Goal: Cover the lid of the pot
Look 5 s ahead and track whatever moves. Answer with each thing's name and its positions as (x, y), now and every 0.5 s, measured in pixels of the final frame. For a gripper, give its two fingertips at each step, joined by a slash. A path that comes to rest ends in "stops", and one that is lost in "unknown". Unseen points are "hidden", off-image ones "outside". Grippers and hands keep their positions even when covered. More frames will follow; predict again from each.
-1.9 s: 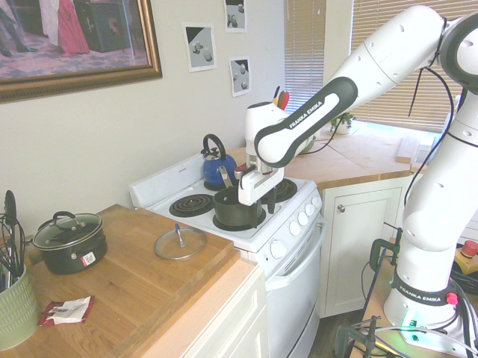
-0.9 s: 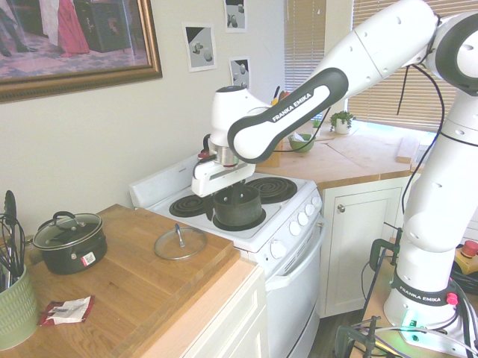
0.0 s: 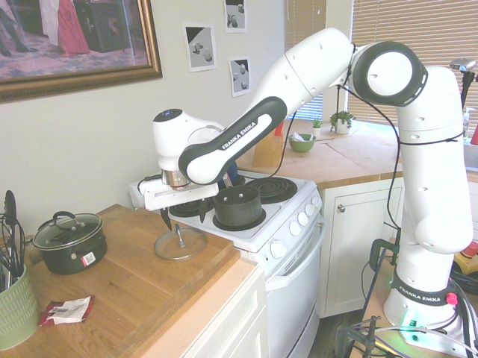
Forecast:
glass lid with metal handle: (180, 242) (180, 242) (180, 242) (181, 242) (181, 241) (186, 230) (207, 197) (226, 180) (236, 189) stops
robot gripper: (171, 230)/(202, 222) (171, 241)/(202, 232) (171, 243)/(198, 234) (176, 238)/(191, 234) (177, 236)/(185, 234) (182, 224)/(188, 223) (203, 191)/(209, 189) (222, 173)/(228, 171) (233, 182)/(238, 180) stops

